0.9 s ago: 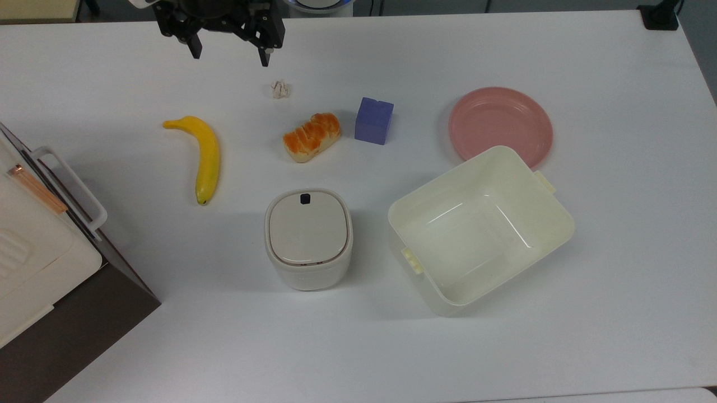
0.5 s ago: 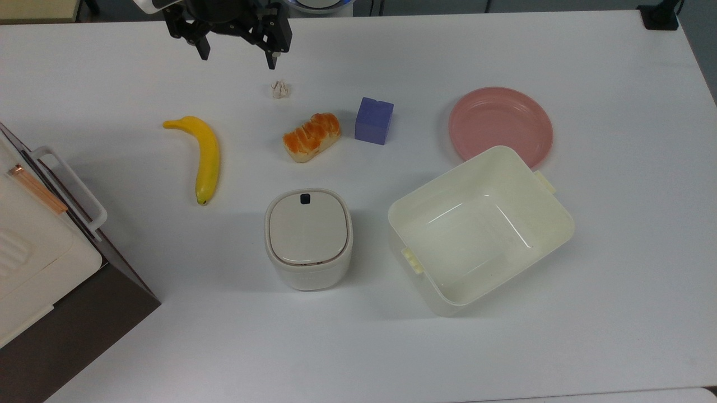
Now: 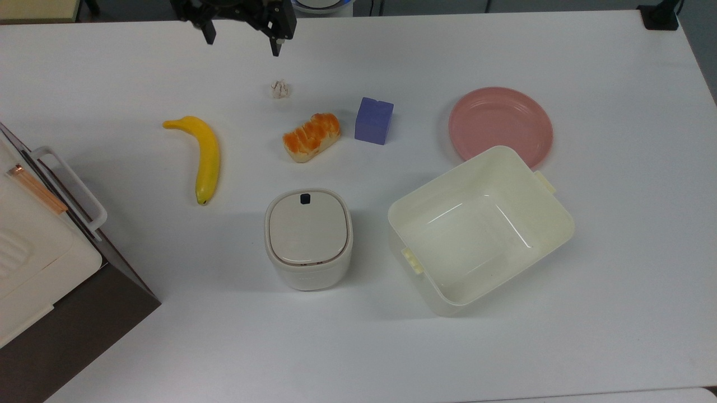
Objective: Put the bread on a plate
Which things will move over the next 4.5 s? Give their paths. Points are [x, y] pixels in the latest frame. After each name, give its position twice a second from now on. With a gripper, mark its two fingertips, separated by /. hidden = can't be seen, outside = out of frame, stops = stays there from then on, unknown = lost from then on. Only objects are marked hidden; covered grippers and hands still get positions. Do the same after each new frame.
golden bread roll: [311, 137] [311, 137] [311, 137] [311, 137] [314, 138] [322, 118] [404, 103] [471, 106] [471, 125] [468, 128]
black robot gripper: [211, 44]/[276, 56] [238, 47]/[293, 71] [255, 78]/[301, 106] [273, 121]/[314, 146] [298, 138]/[322, 158] [305, 118]/[324, 132] [391, 101]/[410, 110] [458, 108]/[478, 114] [459, 120]/[508, 131] [444, 115]/[498, 128]

